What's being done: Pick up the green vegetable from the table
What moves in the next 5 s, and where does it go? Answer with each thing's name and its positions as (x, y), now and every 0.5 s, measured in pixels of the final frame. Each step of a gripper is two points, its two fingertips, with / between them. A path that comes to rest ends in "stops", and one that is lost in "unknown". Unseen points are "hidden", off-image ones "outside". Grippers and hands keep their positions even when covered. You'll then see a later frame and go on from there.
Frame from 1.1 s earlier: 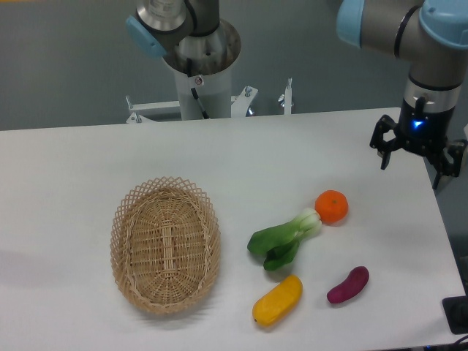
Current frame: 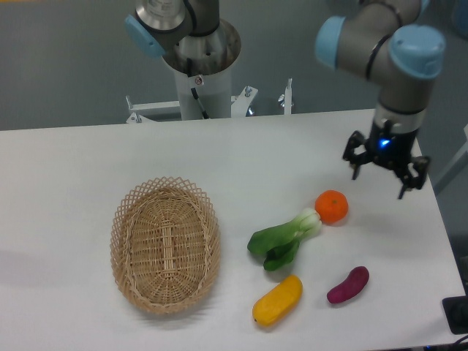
green bok choy: (284, 239) (284, 239) (284, 239) (284, 239) (284, 239) (285, 239) (313, 237) (360, 224) (385, 209) (388, 205) (388, 205)
gripper: (381, 202)/(341, 183) (333, 225)/(297, 205) (315, 233)/(284, 209) (299, 238)/(271, 214) (298, 240)/(275, 220) (291, 235)/(282, 228) (318, 225)/(308, 219) (383, 218)/(371, 212) (394, 204)/(382, 198) stops

